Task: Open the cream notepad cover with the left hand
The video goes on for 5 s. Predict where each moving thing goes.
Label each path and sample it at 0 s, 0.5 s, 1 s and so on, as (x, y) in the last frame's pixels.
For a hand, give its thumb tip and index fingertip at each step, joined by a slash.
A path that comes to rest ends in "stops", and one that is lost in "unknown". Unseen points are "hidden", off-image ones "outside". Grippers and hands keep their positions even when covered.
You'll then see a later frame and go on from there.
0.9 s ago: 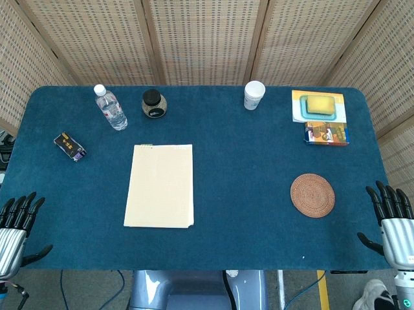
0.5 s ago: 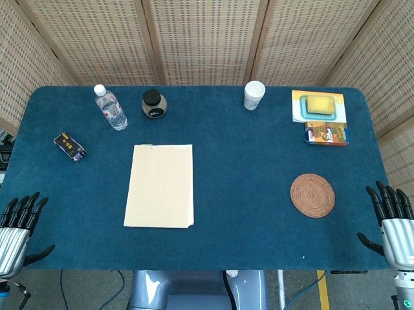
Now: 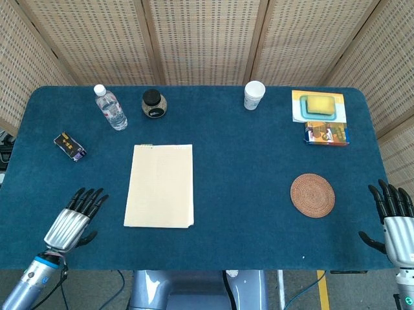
cream notepad: (160, 186) (160, 186) (160, 186) (162, 184) (164, 181) (166, 179) (167, 178) (168, 177) (169, 176) (167, 178) (164, 195)
left robot hand: (96, 232)/(107, 196) (121, 232)/(136, 199) (134, 230)/(150, 198) (137, 225)/(151, 194) (138, 220)/(151, 191) (143, 216)/(157, 187) (146, 213)/(161, 180) (148, 210)/(165, 175) (149, 208)/(161, 184) (146, 211)/(150, 202) (135, 231)/(138, 225)

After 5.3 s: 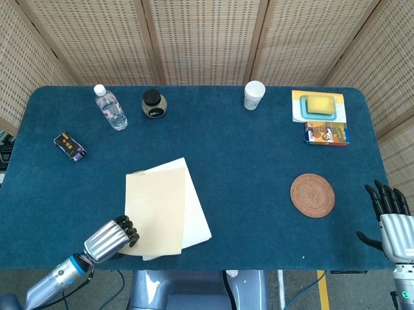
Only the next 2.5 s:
cream notepad: (164, 211) (167, 214) (167, 201) (167, 180) (166, 171) (166, 172)
left robot hand: (128, 251)/(131, 246) (124, 219)/(126, 213) (125, 163)/(124, 157) (134, 136)/(130, 103) (115, 145)/(110, 93) (64, 192)/(53, 141)

